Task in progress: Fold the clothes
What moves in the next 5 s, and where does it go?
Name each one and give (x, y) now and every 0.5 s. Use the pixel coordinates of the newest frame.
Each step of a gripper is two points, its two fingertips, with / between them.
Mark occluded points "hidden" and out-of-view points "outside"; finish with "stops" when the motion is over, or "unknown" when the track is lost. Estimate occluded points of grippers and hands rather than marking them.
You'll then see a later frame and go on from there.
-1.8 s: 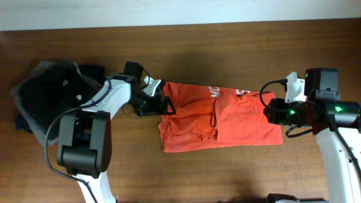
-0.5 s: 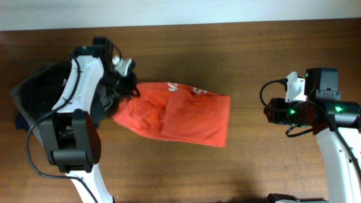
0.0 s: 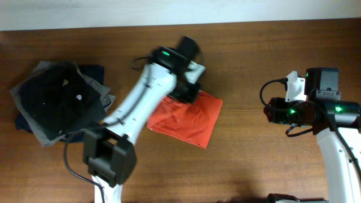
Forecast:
red t-shirt with white lettering: (185, 117) (193, 116) stops
robot's left gripper: (187, 99)/(189, 99) (200, 116)/(213, 124) (166, 91)/(178, 95) (136, 89)/(147, 89) (134, 89)/(146, 89) (135, 88)/(146, 88) (135, 88)/(147, 88) (144, 94)/(157, 96) (137, 92)/(150, 94) (130, 89)/(144, 90) (130, 86)/(145, 88)
robot's right gripper: (264, 110)/(276, 111) (264, 111)/(276, 113) (250, 105)/(261, 106) (190, 98)/(199, 96) (187, 98)/(195, 99) (188, 93)/(189, 94) (221, 94)/(221, 94) (235, 87)/(244, 90) (197, 117)/(205, 113) (195, 119)/(201, 115) (210, 136)/(210, 136)

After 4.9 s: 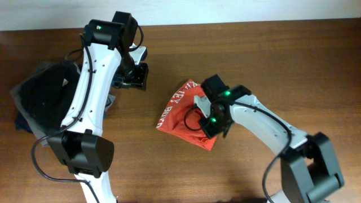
robot's right gripper: (207, 133)/(207, 133) (216, 148)/(220, 146) (198, 126)/(208, 123) (217, 141)/(220, 140) (213, 127)/(219, 126) (203, 102)/(211, 102) (199, 104)/(200, 104) (218, 101)/(219, 101) (206, 103)/(210, 104) (201, 102)/(201, 102) (221, 96)/(223, 96)

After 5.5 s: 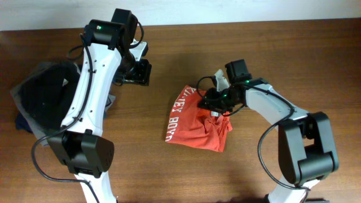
red t-shirt with white lettering: (199, 118) (199, 118) (202, 119) (211, 121) (211, 121) (213, 121) (218, 125) stops
robot's left gripper: (130, 82)/(147, 84) (130, 82)/(147, 84) (130, 82)/(147, 84) (129, 81)/(148, 83) (129, 81)/(149, 83) (129, 81)/(149, 83) (129, 76)/(152, 79) (156, 70)/(176, 77) (177, 88)/(194, 95) (189, 106)/(206, 110) (201, 106)/(216, 109)
robot's right gripper: (198, 105)/(204, 107) (196, 107)/(197, 107) (210, 109)/(210, 109) (221, 118)/(231, 119) (217, 125)/(223, 126) (242, 140)/(242, 140) (242, 144)/(244, 145) (234, 100)/(242, 103) (231, 93)/(231, 93) (231, 93)/(240, 98) (241, 95)/(252, 100)

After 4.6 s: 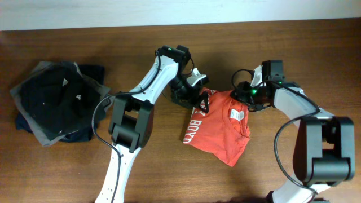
red t-shirt with white lettering: (218, 125) (218, 125) (220, 129) (169, 83) (61, 72) (56, 83) (51, 93) (57, 94) (55, 95) (51, 94) (51, 94)
robot's left gripper: (192, 107)/(209, 111) (202, 106)/(216, 109) (210, 111)/(211, 111) (167, 69)/(168, 70) (43, 66)/(44, 66) (30, 105)/(36, 98) outside (46, 104)/(46, 104) (31, 68)/(46, 63) (60, 85)/(103, 101) (70, 97)/(111, 114)
robot's right gripper: (231, 95)/(241, 99) (242, 98)/(253, 103) (243, 110)/(252, 114) (244, 116)/(253, 120) (248, 111)/(258, 113) (252, 114)/(261, 116) (251, 114)/(261, 116) (251, 116)/(261, 118) (260, 99)/(271, 99) (262, 97)/(273, 90) (261, 125)/(291, 100)

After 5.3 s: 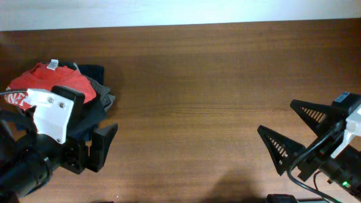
robot's left gripper: (73, 107)/(113, 123) (73, 108)/(113, 124) (74, 108)/(114, 124) (74, 108)/(114, 124) (74, 108)/(114, 124) (74, 108)/(114, 124) (64, 72)/(109, 92) (90, 114)/(127, 129) (103, 124)/(135, 137) (111, 125)/(140, 137) (111, 125)/(140, 137)
robot's right gripper: (261, 125)/(291, 101) (280, 137)/(326, 116) (258, 146)/(291, 134) (247, 149)/(275, 138) (242, 154)/(268, 144) stops

